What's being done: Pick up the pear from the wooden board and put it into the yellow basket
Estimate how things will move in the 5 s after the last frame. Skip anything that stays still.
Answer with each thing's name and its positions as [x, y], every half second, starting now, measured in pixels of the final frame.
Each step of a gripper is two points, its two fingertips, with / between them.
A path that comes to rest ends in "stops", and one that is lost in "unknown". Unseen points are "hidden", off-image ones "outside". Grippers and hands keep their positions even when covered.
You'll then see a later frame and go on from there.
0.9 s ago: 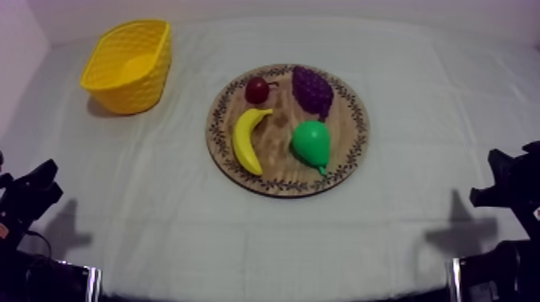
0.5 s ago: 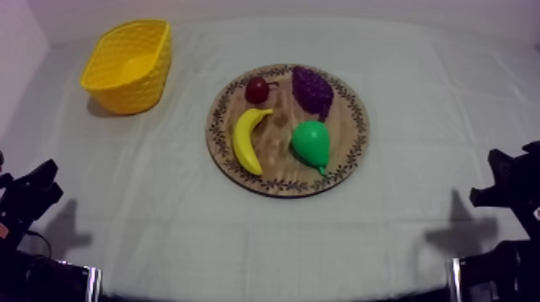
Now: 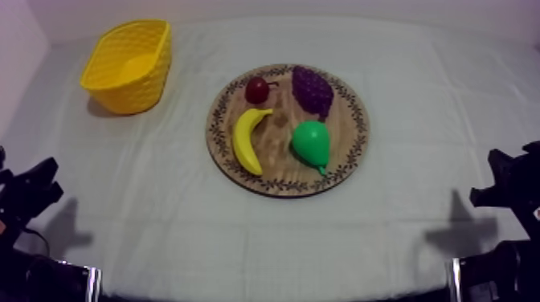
green pear: [311, 144] [311, 144] [311, 144] [311, 144] [311, 144] [311, 144] [311, 144] [311, 144] [311, 144] [310, 140] [213, 74]
robot's left gripper: [54, 166]/[55, 166] [23, 74]/[23, 74] [109, 9]/[109, 9] [246, 99]/[246, 99] [290, 149]/[301, 152] [262, 144]/[330, 160] [267, 126]/[329, 139] [273, 135]/[330, 143] [284, 143]/[327, 148] [283, 138]/[322, 140] [195, 80]/[236, 73]

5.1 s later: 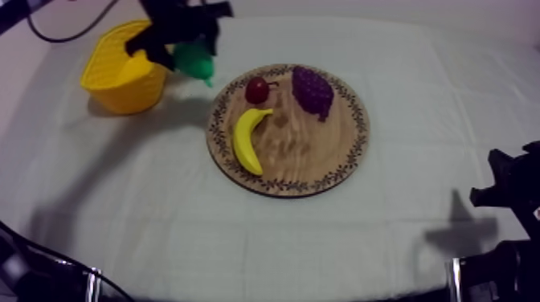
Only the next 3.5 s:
green pear: [193, 61] [123, 50] [121, 58] [132, 71] [138, 69] [133, 73] stops
robot's left gripper: [170, 73]/[210, 65] [103, 62]/[137, 51] [109, 74]/[139, 64] [110, 76]/[148, 66] [111, 60]/[114, 59] [66, 83]/[66, 83] [50, 156]/[50, 156] [58, 167]/[58, 167]

